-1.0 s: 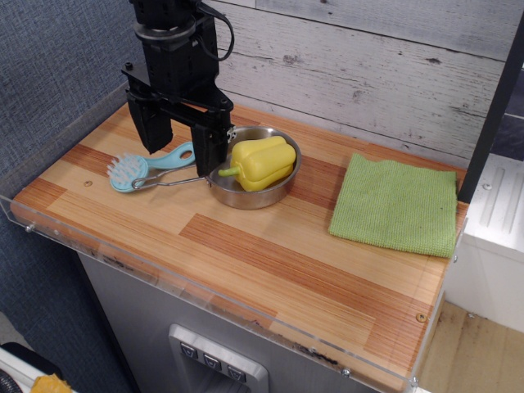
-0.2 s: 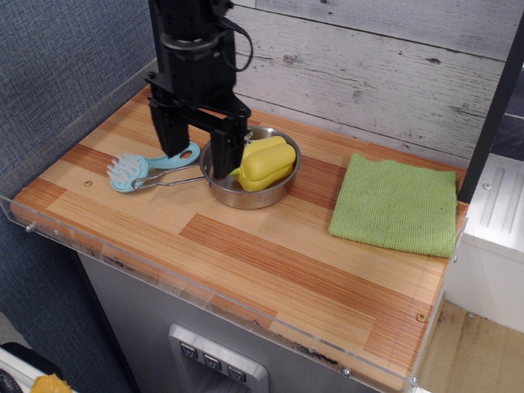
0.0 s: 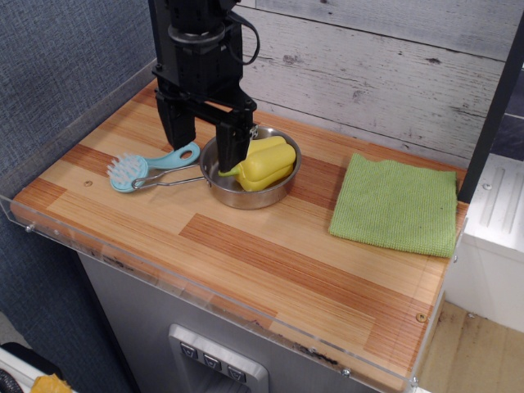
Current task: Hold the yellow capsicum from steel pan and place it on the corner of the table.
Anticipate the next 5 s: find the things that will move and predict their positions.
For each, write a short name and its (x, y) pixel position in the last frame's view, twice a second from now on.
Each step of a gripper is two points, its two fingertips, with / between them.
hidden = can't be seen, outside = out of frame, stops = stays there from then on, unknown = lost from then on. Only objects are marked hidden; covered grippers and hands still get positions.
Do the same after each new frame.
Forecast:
yellow capsicum: (261, 163) (261, 163) (261, 164) (263, 164) (263, 161) (258, 165) (252, 169) (242, 212) (246, 238) (239, 250) (232, 249)
black robot gripper: (183, 145)/(230, 167) (201, 141)/(248, 162) (225, 147)/(269, 170) (235, 161)/(279, 183) (237, 165)/(281, 186) (233, 168)/(278, 192) (224, 173)/(276, 200) (216, 214)/(264, 245) (222, 238)/(265, 273) (215, 250)/(258, 287) (208, 249)/(252, 286)

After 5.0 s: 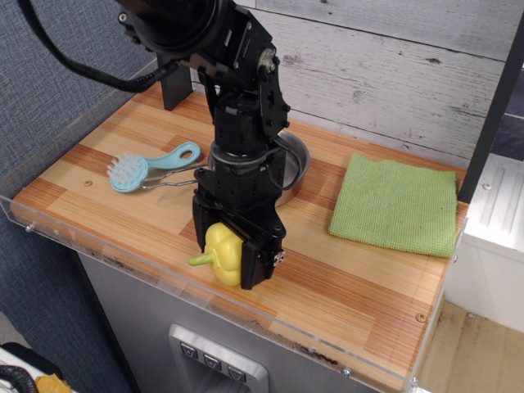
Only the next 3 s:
yellow capsicum: (232, 249) (194, 227) (201, 238) (199, 249) (204, 251) stops
black robot gripper: (208, 249)/(252, 286) (170, 215)/(224, 261) (180, 231)/(230, 272) (184, 232)/(232, 272) (190, 222)/(236, 262) (188, 190)/(234, 231) (177, 192)/(223, 227)

